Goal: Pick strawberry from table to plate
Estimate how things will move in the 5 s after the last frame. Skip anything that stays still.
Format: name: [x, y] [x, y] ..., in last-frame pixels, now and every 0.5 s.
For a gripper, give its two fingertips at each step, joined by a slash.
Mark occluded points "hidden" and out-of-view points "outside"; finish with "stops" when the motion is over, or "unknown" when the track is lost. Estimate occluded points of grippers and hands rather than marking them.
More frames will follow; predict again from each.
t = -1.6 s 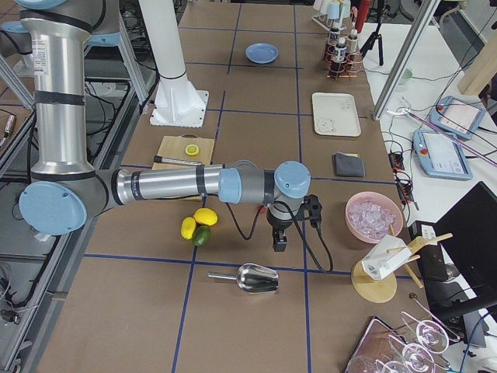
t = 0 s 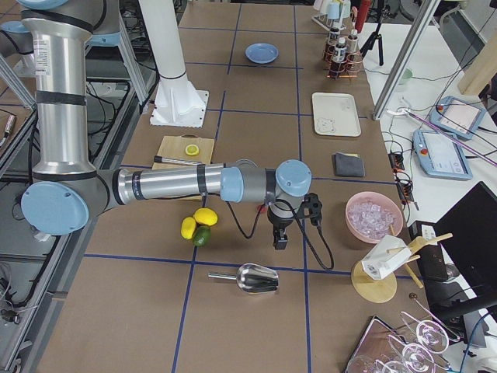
blue plate: [262, 53] [262, 53] [262, 53] [262, 53] [262, 53] [262, 53] [264, 53] [265, 55] [265, 60] [263, 77] [262, 94]
robot's left gripper: outside [282, 18]/[276, 22] [275, 36]/[268, 40] [273, 42]/[265, 45] [273, 45]/[265, 47] [271, 47]/[266, 49] [269, 47]/[269, 47] [271, 47]/[271, 47] [263, 66]/[263, 66] [258, 86]/[258, 86] [257, 96]/[257, 96]
robot's right gripper: [274, 218]/[277, 245] [274, 218]/[277, 244] [275, 214]/[278, 240] [275, 214]/[278, 240] [275, 212]/[278, 238] [275, 212]/[278, 238] [276, 210]/[279, 236] [274, 208]/[278, 234] [274, 209]/[277, 235] stops

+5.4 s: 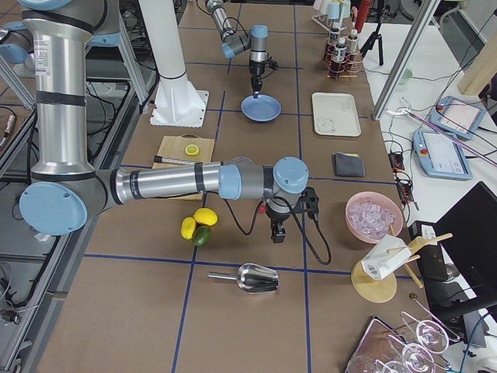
robot's left gripper: [255, 98]/[256, 99] [254, 99]/[255, 99] [256, 92]/[258, 94] [259, 85]/[262, 87] [259, 84]/[262, 85] [259, 83]/[262, 85] [259, 83]/[262, 85] [259, 83]/[262, 85] [261, 78]/[263, 79] [270, 64]/[272, 65] [279, 46]/[279, 48]
robot's right gripper: [271, 211]/[275, 237] [271, 210]/[274, 236] [270, 206]/[274, 231] [273, 208]/[275, 231] [269, 201]/[269, 221] [263, 200]/[262, 219] [262, 202]/[262, 217] [263, 207]/[263, 214] [266, 193]/[266, 200] [274, 151]/[272, 158] [272, 118]/[270, 124]

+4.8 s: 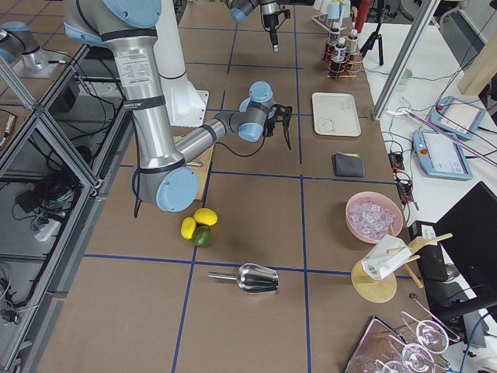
robot's left gripper: [276, 52]/[277, 54] [280, 42]/[280, 44] [281, 41]/[281, 43] [281, 41]/[281, 44] [281, 42]/[281, 44] [281, 42]/[281, 44] [281, 42]/[281, 44] [280, 41]/[279, 44] [280, 33]/[278, 36] [286, 13]/[283, 16] outside
robot's right gripper: [273, 129]/[271, 135] [270, 108]/[268, 113] [267, 108]/[265, 113] [265, 108]/[263, 112] [263, 110]/[261, 114] [262, 110]/[260, 115] [263, 105]/[257, 115] [265, 100]/[259, 114] [269, 133]/[266, 149] [284, 177]/[286, 197] [288, 218]/[294, 244]

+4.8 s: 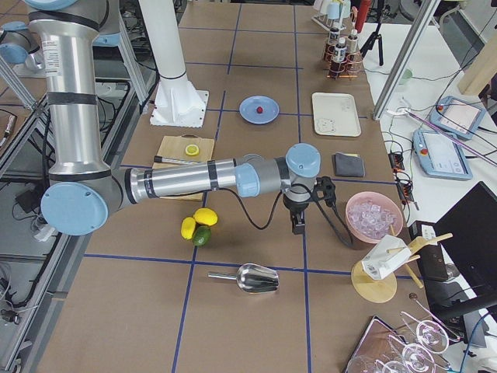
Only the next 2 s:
robot's right gripper: [290, 205]/[295, 230] [283, 226]/[289, 253] [279, 226]/[285, 253] [265, 225]/[272, 251] [274, 218]/[281, 244]

